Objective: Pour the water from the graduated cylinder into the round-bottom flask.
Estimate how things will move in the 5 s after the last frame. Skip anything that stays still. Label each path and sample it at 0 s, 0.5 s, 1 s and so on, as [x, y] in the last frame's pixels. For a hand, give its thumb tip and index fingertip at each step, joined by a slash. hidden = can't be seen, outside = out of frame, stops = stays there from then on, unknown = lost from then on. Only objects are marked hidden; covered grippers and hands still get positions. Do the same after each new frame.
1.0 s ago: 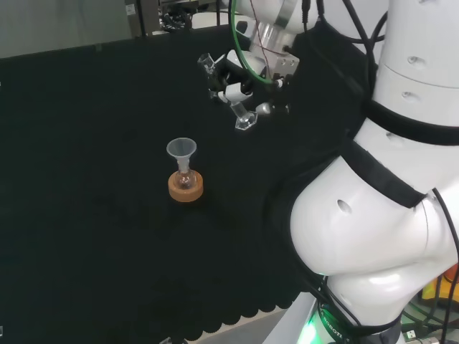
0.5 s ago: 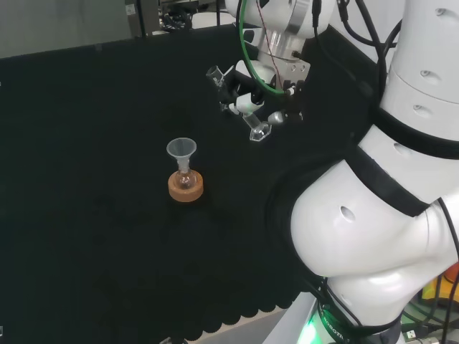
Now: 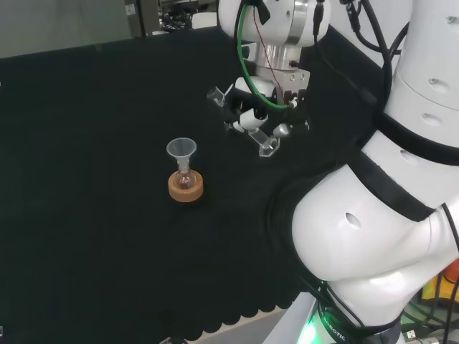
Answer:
clear graduated cylinder: [242, 120] [240, 126] [239, 131] [237, 136] [235, 136] [232, 135] [231, 134] [232, 132] [233, 130] stops
robot hand: [229, 127]/[229, 105] [229, 134]/[226, 113] [229, 142]/[224, 120] [229, 149]/[221, 128] [228, 150]/[218, 130] [227, 151]/[216, 132] [226, 151]/[214, 133] [227, 150]/[214, 133] [228, 148]/[215, 132] stops

